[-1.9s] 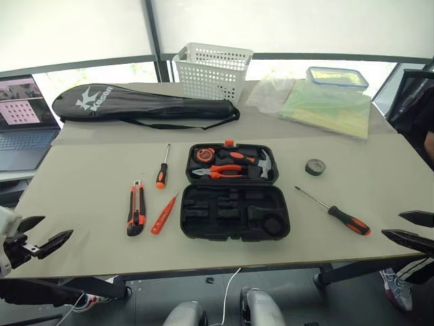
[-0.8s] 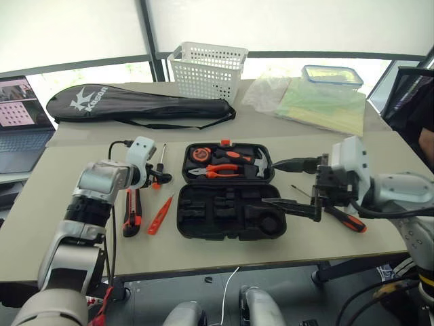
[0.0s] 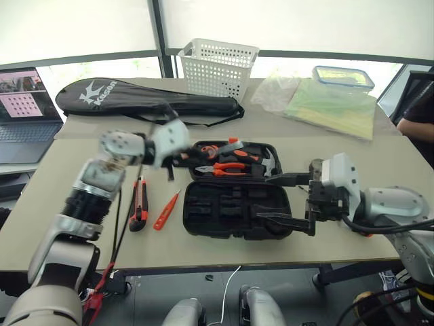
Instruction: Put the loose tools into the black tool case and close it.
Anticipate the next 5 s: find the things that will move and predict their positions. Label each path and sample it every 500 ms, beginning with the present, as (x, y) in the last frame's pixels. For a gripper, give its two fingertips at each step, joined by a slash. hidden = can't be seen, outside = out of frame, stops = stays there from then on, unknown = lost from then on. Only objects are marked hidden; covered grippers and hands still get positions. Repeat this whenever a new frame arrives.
small black and orange screwdriver: (206, 153) (220, 190) (221, 188) (221, 190) (221, 190) (220, 190) (220, 190) (215, 191) stops
large black and orange screwdriver: (340, 214) (340, 213) (342, 214) (342, 214) (342, 215) (340, 214) (338, 213) (328, 187) (261, 192) (241, 196) (241, 197)
orange and black utility knife: (139, 204) (138, 204) (140, 204) (140, 204) (140, 204) (139, 205) (137, 206) (132, 210) stops
roll of black tape: (319, 167) (318, 166) (319, 167) (320, 167) (320, 168) (318, 167) (316, 166) (310, 163) stops
left gripper: (191, 155)/(195, 162) (206, 187)/(207, 194) (208, 185)/(209, 194) (218, 185)/(220, 192) (217, 186)/(218, 192) (204, 187)/(203, 207) (190, 189)/(188, 222) (181, 195)/(179, 231) (177, 196)/(175, 232) (176, 195)/(175, 231) (176, 192)/(175, 227)
right gripper: (265, 180)/(256, 215) (281, 182)/(269, 213) (283, 179)/(270, 209) (282, 179)/(269, 209) (281, 183)/(267, 212) (313, 196)/(299, 216) (346, 209)/(330, 221) (343, 191)/(331, 201) (275, 188)/(273, 200) (252, 183)/(254, 203) (242, 185)/(242, 197)

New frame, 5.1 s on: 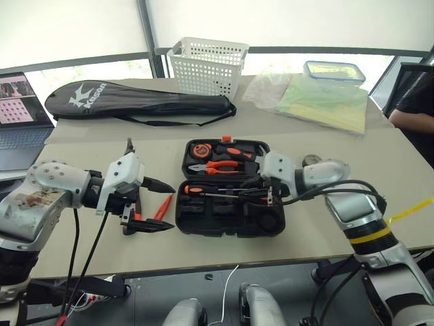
orange voltage tester pen: (160, 214) (161, 213) (161, 213) (165, 211) (162, 213) (152, 186) (207, 201) (212, 200) stops
roll of black tape: (312, 162) (313, 163) (313, 164) (317, 166) (313, 164) (315, 166) (317, 166) stops
left gripper: (176, 192)/(175, 226) (176, 190)/(176, 224) (116, 216)/(133, 239) (129, 207)/(153, 220) (150, 207)/(172, 217) (145, 183)/(157, 188) (195, 198)/(198, 205) (203, 196)/(205, 204) (204, 200)/(205, 207) (209, 198)/(211, 203) (211, 189)/(210, 194)
right gripper: (240, 185)/(239, 195) (238, 194)/(237, 198) (255, 183)/(254, 208) (254, 182)/(251, 216) (245, 182)/(239, 217) (256, 190)/(249, 225) (260, 195)/(254, 230) (262, 196)/(253, 230) (261, 191)/(252, 223) stops

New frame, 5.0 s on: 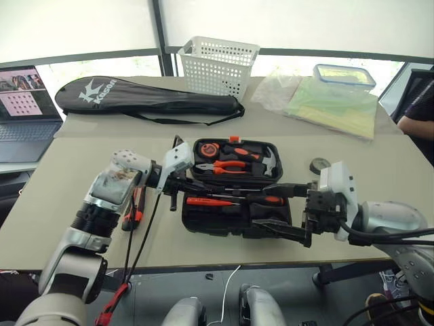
orange and black utility knife: (135, 204) (135, 204) (135, 204) (133, 205) (130, 208) (137, 203) (130, 206) (166, 185) (214, 209) (220, 215) (221, 219)
left gripper: (211, 189)/(210, 194) (212, 197)/(212, 202) (212, 197)/(211, 202) (200, 192)/(202, 200) (165, 180)/(174, 196) (84, 214)/(113, 223) (123, 211)/(142, 217) (154, 186)/(162, 200) (192, 206)/(195, 217) (199, 210)/(202, 221) (201, 208)/(201, 232)
right gripper: (262, 190)/(252, 221) (263, 190)/(253, 221) (263, 190)/(253, 221) (260, 189)/(251, 220) (255, 187)/(247, 219) (239, 187)/(239, 221) (237, 192)/(235, 230) (247, 199)/(244, 237) (253, 203)/(249, 242) (258, 202)/(250, 238) (256, 199)/(248, 234)

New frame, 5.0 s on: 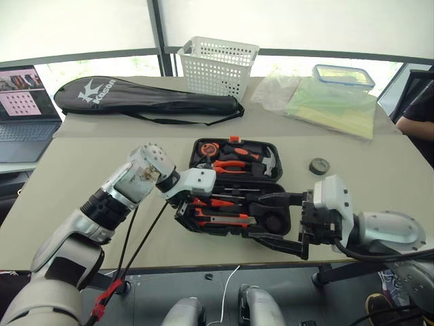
roll of black tape: (319, 166) (319, 166) (318, 166) (317, 166) (320, 167) (322, 168) (320, 168) (311, 164) (312, 164) (293, 183) (269, 207)
left gripper: (201, 208)/(201, 232) (205, 196)/(204, 208) (210, 203)/(208, 207) (213, 193)/(212, 198) (209, 213)/(208, 218) (211, 209)/(210, 215) (210, 206)/(209, 212) (191, 167)/(191, 198) (191, 174)/(195, 209) (190, 182)/(191, 217) (191, 192)/(189, 228)
right gripper: (256, 199)/(248, 234) (255, 197)/(245, 232) (255, 197)/(246, 231) (256, 198)/(247, 233) (256, 198)/(247, 232) (259, 198)/(249, 232) (275, 195)/(262, 227) (325, 155)/(307, 172) (309, 158)/(298, 173) (290, 182)/(284, 194) (267, 211)/(261, 223)

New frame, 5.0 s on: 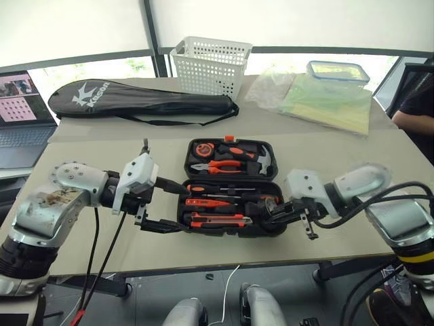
small black and orange screwdriver: (217, 190) (216, 190) (219, 189) (218, 197) (217, 205) (214, 211) (216, 213) (216, 210) (216, 206) hidden hidden
large black and orange screwdriver: (245, 198) (244, 198) (247, 198) (247, 203) (247, 211) (243, 219) (246, 221) (246, 217) (245, 211) hidden hidden
orange voltage tester pen: (210, 202) (209, 202) (211, 202) (211, 211) (210, 220) (207, 228) (210, 230) (210, 227) (210, 222) hidden hidden
orange and black utility knife: (218, 220) (216, 220) (219, 220) (221, 229) (221, 238) (217, 249) (219, 251) (220, 247) (220, 240) hidden hidden
roll of black tape: (269, 207) (269, 219) (272, 221) (276, 226) (279, 232) (274, 244) (277, 247) (277, 241) (276, 234) hidden hidden
black tool case: (231, 189) (231, 189) (233, 188) (234, 195) (233, 202) (230, 210) (233, 211) (233, 208) (232, 200) (233, 196) (234, 192)
left gripper: (191, 192)/(189, 228) (193, 192)/(191, 226) (159, 183)/(165, 200) (170, 202)/(173, 214) (178, 219)/(177, 226) (154, 219)/(157, 229) (182, 173)/(184, 178) (180, 172)/(182, 177) (171, 168)/(174, 175) (151, 168)/(158, 177) (132, 168)/(142, 180)
right gripper: (267, 211)/(261, 223) (265, 222)/(272, 246) (290, 181)/(287, 187) (289, 197)/(289, 203) (290, 211)/(291, 217) (313, 215)/(310, 221) (282, 170)/(270, 178) (276, 173)/(270, 178) (279, 175)/(275, 181) (297, 183)/(291, 192) (315, 190)/(307, 202)

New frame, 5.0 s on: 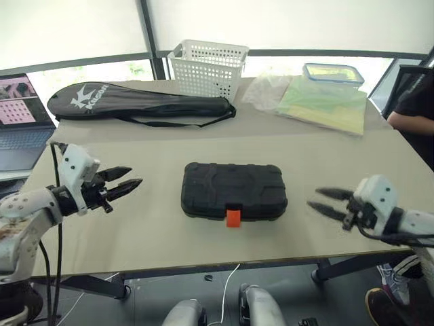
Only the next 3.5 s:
black tool case: (234, 192) (237, 193) (240, 194) (243, 196) (246, 197) (247, 198) (241, 194) (237, 195)
left gripper: (132, 168)/(142, 180) (180, 160)/(183, 164) (201, 166)/(202, 169) (218, 179)/(219, 184) (236, 193)/(236, 198) (238, 192)/(238, 197) (239, 190)/(239, 195) (214, 181)/(215, 196)
right gripper: (315, 190)/(307, 202) (281, 223)/(278, 228) (276, 224)/(274, 227) (284, 218)/(282, 220) (285, 214)/(283, 217) (274, 215)/(273, 218) (273, 205)/(271, 208) (294, 199)/(290, 210)

